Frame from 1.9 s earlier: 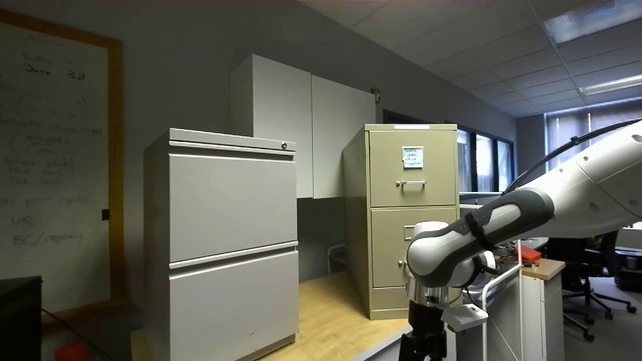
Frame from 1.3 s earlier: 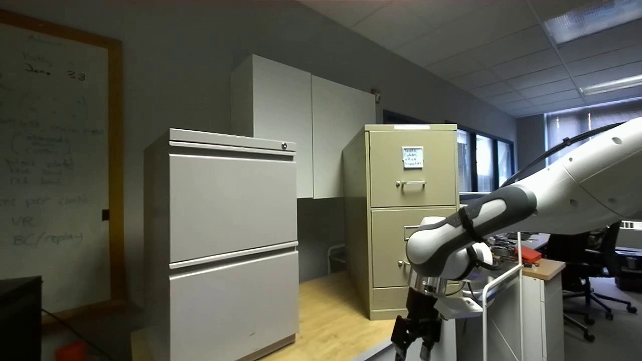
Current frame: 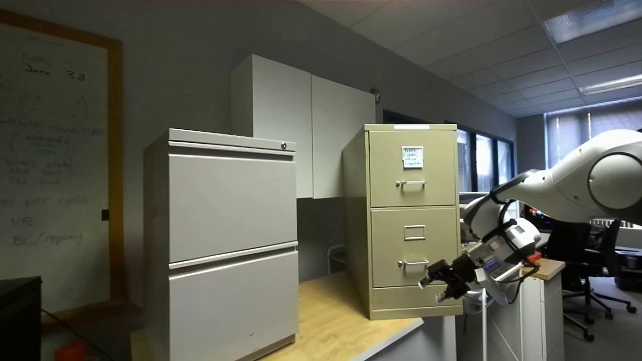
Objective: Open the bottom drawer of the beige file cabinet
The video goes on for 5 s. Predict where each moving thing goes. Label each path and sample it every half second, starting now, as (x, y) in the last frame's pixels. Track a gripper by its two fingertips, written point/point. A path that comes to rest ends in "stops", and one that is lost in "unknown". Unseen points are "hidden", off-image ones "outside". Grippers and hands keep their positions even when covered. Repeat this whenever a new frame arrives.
gripper: (437, 300)/(422, 286) (447, 299)/(432, 283) (438, 306)/(424, 290) (443, 292)/(428, 277) (447, 270)/(435, 254) (438, 265)/(428, 248) (439, 272)/(429, 254) (437, 270)/(427, 252) (429, 275)/(420, 256) (422, 275)/(416, 263) (418, 267)/(416, 264)

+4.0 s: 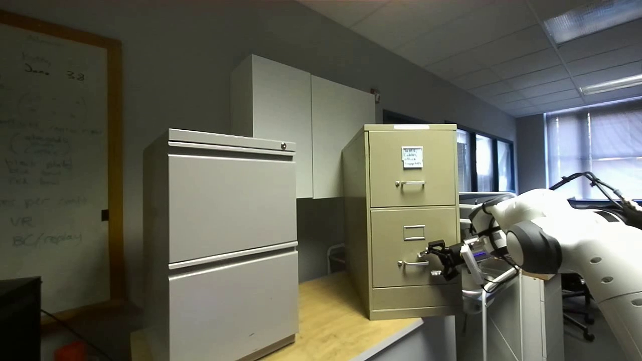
beige file cabinet bottom drawer: (414, 247) (414, 247) (414, 247) (416, 248) (420, 251) (427, 257) (434, 262) (438, 265) (440, 267) (442, 268) (445, 270)
gripper: (429, 275)/(420, 256) (422, 275)/(416, 263) (418, 267)/(416, 264) (417, 269)/(417, 269) (424, 274)/(424, 274) (435, 282)/(435, 282) (446, 291)/(446, 291) (454, 298)/(454, 297) (469, 314)/(456, 300) (476, 321)/(456, 298) (483, 323)/(462, 301)

